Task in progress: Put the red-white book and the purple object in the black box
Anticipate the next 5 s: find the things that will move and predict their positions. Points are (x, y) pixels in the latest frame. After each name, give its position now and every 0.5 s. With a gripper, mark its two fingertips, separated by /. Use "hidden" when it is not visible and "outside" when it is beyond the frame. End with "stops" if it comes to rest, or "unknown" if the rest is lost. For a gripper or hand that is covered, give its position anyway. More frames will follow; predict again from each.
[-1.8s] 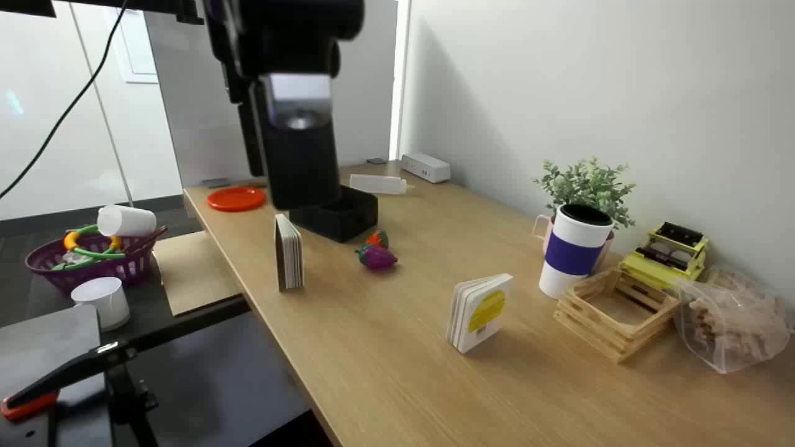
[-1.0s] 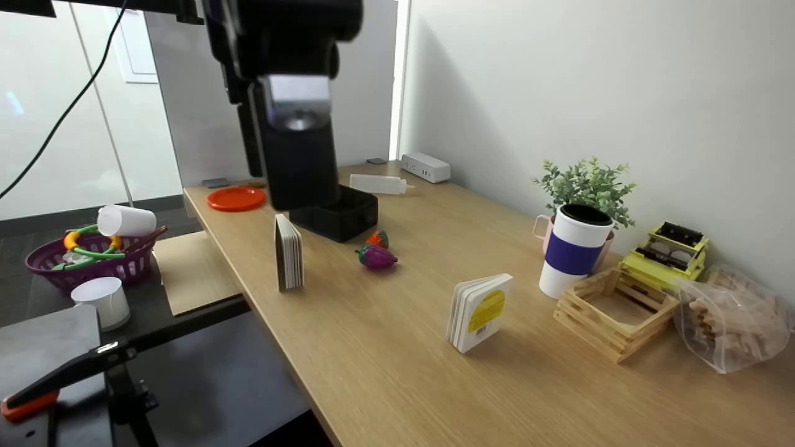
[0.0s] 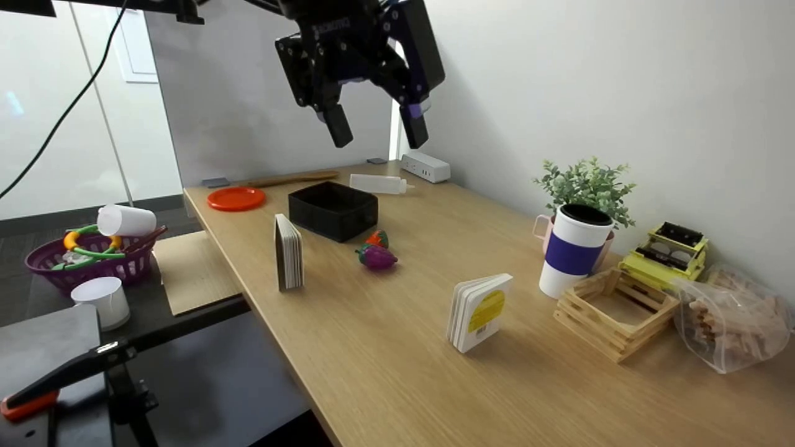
gripper: (417, 141)/(347, 143) (403, 156)/(334, 156) (389, 152)/(321, 148) (356, 165)/(293, 158) (340, 193)/(284, 189) (338, 206)/(289, 203) (345, 214)/(295, 210) (349, 207)/(299, 202) (323, 222)/(272, 217) (296, 245)/(246, 239) (280, 255)/(256, 253)

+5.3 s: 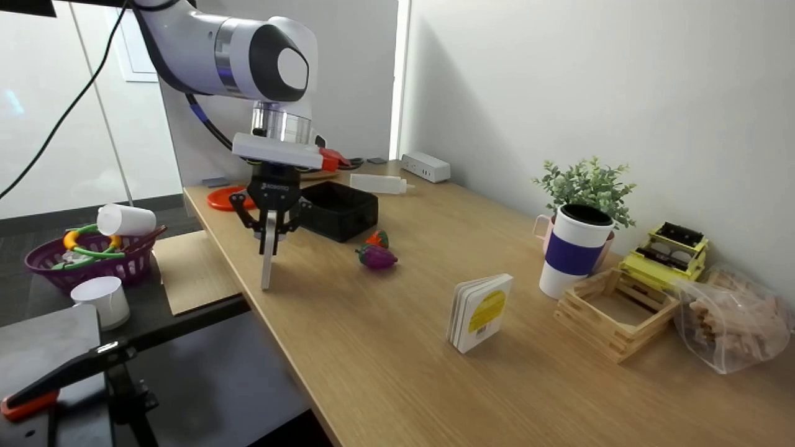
red and white book: (268, 250) (282, 212) (297, 178) (314, 177) (313, 183) (307, 178) (299, 180) (290, 172) (292, 156) (308, 169) (324, 182)
gripper: (273, 252)/(265, 251) (281, 215)/(273, 215) (301, 173)/(295, 174) (322, 171)/(316, 171) (317, 183)/(312, 182) (310, 174)/(306, 173) (304, 179)/(299, 177) (294, 176)/(290, 173) (298, 147)/(293, 145) (325, 146)/(320, 143) (336, 171)/(330, 169)

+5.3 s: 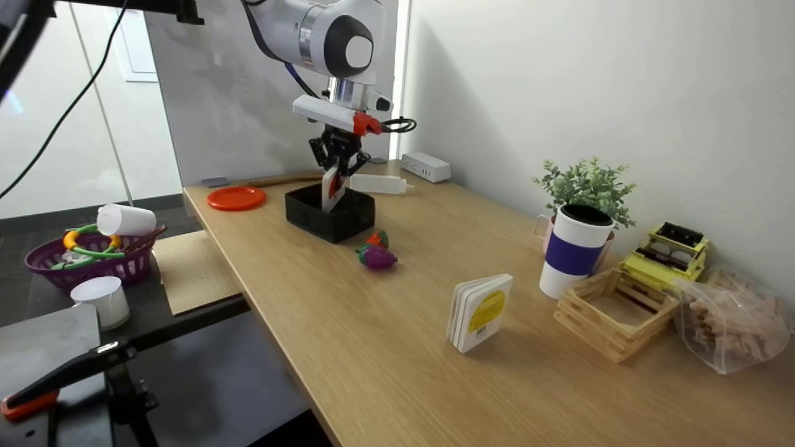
red and white book: (333, 189) (334, 201) (335, 205) (334, 205) (337, 202) (340, 202) stops
gripper: (337, 189)/(332, 187) (338, 204)/(332, 202) (348, 205)/(322, 196) (342, 203)/(323, 198) (337, 201)/(332, 200) (349, 196)/(343, 195) (348, 205)/(342, 203) (343, 206)/(324, 199) (343, 191)/(315, 185) (342, 178)/(313, 176) (344, 210)/(306, 206)

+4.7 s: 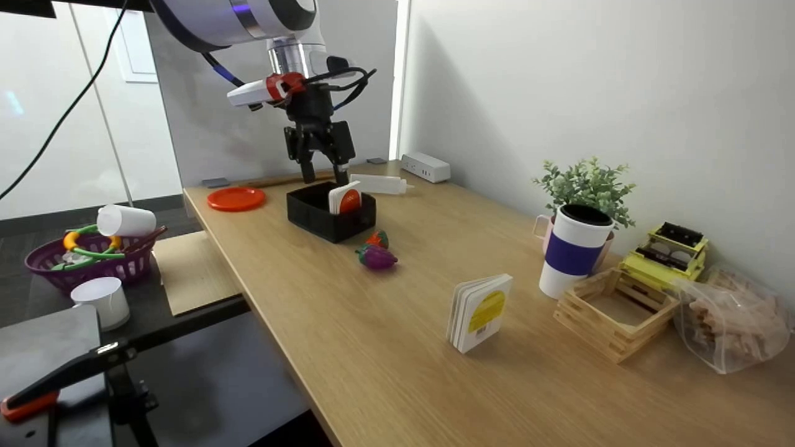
gripper: (342, 184)/(311, 181) (343, 220)/(303, 215) (356, 223)/(316, 221) (386, 240)/(347, 239) (377, 241)/(333, 238) (380, 252)/(332, 255) (390, 249)/(342, 256) (398, 246)/(350, 253) (396, 246)/(351, 249) (395, 250)/(351, 253) (393, 258)/(350, 259)

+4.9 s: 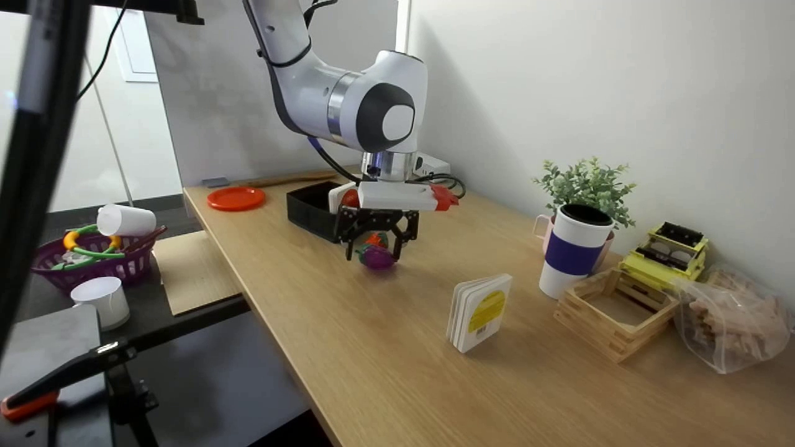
purple toy grapes: (376, 257) (376, 252) (376, 247) (378, 235) (384, 193) (382, 145) (343, 115) (304, 139) (322, 149) (333, 158) (333, 166)
gripper: (393, 255)/(350, 257) (392, 260)/(352, 261) (390, 256)/(358, 257) (391, 245)/(363, 246) (399, 208)/(370, 212) (397, 142)/(369, 154) (357, 111)/(330, 123) (317, 143)/(289, 149) (339, 161)/(312, 165) (348, 163)/(321, 165) (347, 172)/(322, 173)

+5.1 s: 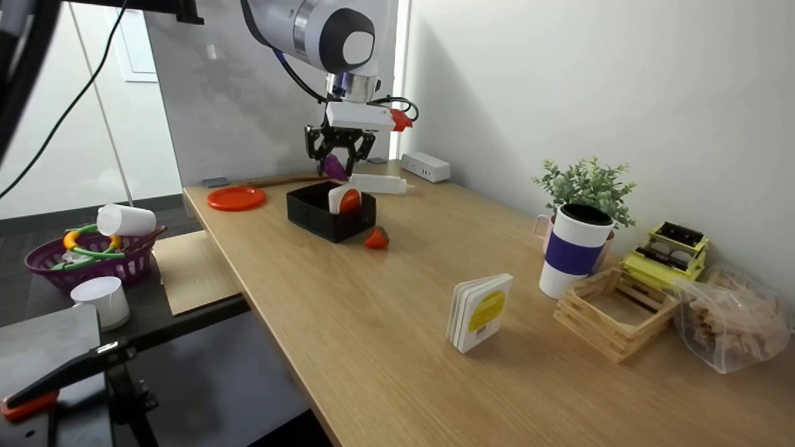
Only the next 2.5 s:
purple toy grapes: (333, 168) (331, 177) (327, 205) stops
gripper: (347, 173)/(322, 174) (346, 181)/(321, 180) (355, 179)/(320, 177) (369, 169)/(333, 171) (390, 149)/(351, 151) (410, 158)/(369, 157)

